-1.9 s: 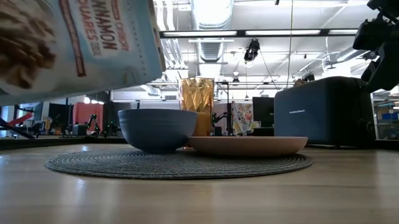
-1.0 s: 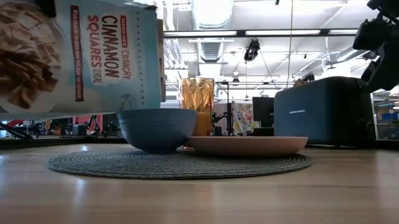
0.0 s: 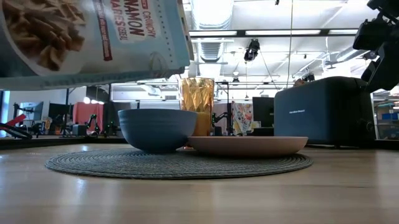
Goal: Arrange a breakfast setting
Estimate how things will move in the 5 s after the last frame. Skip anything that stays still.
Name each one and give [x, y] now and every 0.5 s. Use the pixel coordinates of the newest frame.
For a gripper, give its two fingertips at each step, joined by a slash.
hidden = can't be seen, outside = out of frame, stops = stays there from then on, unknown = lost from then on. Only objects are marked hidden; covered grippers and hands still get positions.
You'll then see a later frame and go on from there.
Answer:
light blue cereal box: [84, 32] [82, 31] [79, 36] [83, 35] [82, 34] [83, 33] [98, 32] [112, 33] [105, 36] [84, 40] [81, 39]

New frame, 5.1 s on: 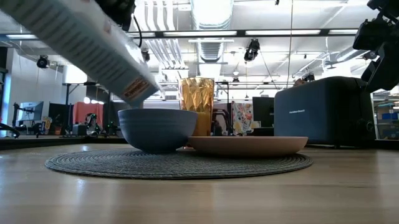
light blue cereal box: [81, 39] [81, 40] [80, 42] [88, 36] [96, 33] [103, 38] [107, 38] [95, 37] [86, 42] [84, 42] [81, 44]
robot's left gripper: outside outside [72, 8]/[76, 4] outside outside outside outside outside outside outside outside

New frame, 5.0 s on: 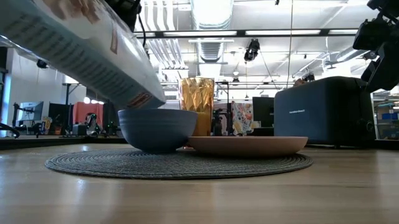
light blue cereal box: [81, 44] [81, 42] [78, 46] [78, 47] [74, 56] [75, 64] [79, 66] [73, 72] [79, 65] [84, 58] [89, 53]
blue bowl: [158, 129] [158, 129] [158, 129] [158, 129] [158, 129] [157, 129] [154, 129] [145, 126] [144, 125] [144, 124] [149, 124]
robot's left gripper: outside outside outside outside outside [34, 3]/outside [47, 14]/[45, 11] [18, 33]/[16, 30] [34, 28]/[33, 26] [54, 13]/[53, 11] [73, 8]/[73, 6]

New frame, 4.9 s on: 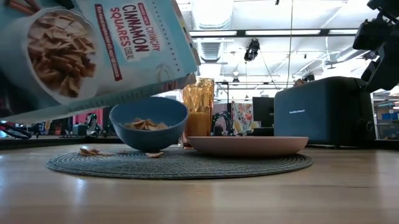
light blue cereal box: [89, 54] [92, 51] [91, 54] [79, 61] [67, 63] [58, 67] [45, 69] [31, 71] [51, 72] [70, 92] [87, 117]
blue bowl: [149, 124] [147, 124] [147, 124] [148, 124] [148, 124] [155, 123] stops
pink plate: [247, 146] [247, 146] [247, 146] [247, 146] [247, 146] [253, 146] [257, 146] stops
round woven placemat: [179, 162] [179, 162] [179, 162] [179, 162] [179, 162] [198, 159] [206, 160] [203, 162] stops
brown cereal squares: [146, 126] [145, 126] [145, 126] [145, 126] [145, 126] [153, 125] [154, 125] [154, 126] [154, 126] hidden hidden
robot's left gripper: [72, 11]/[72, 9] [81, 1]/outside [72, 8]/[71, 7] [40, 7]/[38, 5] [22, 16]/[22, 16] outside outside outside outside outside outside

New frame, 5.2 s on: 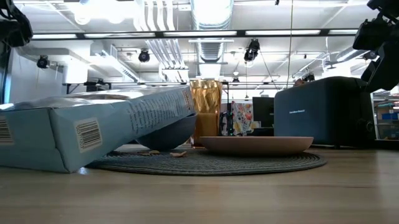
robot's left gripper: outside outside [56, 5]/outside outside [81, 9]/outside [91, 17]/[87, 7] [96, 10]/outside [97, 11]/[93, 2] [97, 14]/[94, 6] [95, 18]/[93, 10] [94, 19]/[91, 11]
robot's right gripper: [378, 93]/[375, 96] [378, 93]/[375, 96] [378, 93]/[375, 96] [378, 93]/[375, 96] [319, 72]/[319, 74] [301, 60]/[301, 61] [298, 56]/[299, 58] [286, 39]/[288, 41] [273, 35]/[275, 38] [244, 19]/[249, 27] [206, 21]/[213, 31]

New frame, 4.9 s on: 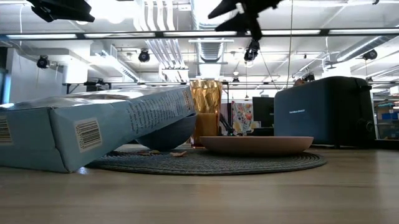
light blue cereal box: [92, 126] [92, 126] [92, 126] [92, 126] [92, 126] [91, 126] [86, 125] [84, 125] stops
robot's left gripper: [94, 19]/[91, 11] [92, 20]/[88, 11] [91, 20]/[86, 11] [90, 22]/[85, 13] [88, 25]/[83, 16] [87, 26]/[82, 17] stops
robot's right gripper: [210, 20]/[216, 30] [190, 30]/[197, 41] [177, 42]/[184, 53] [166, 55]/[173, 65] [163, 67]/[170, 77] [161, 75]/[169, 85] [159, 74]/[166, 84] [161, 77]/[167, 86] [163, 82]/[170, 90] [163, 82]/[170, 90] [165, 84]/[167, 87]

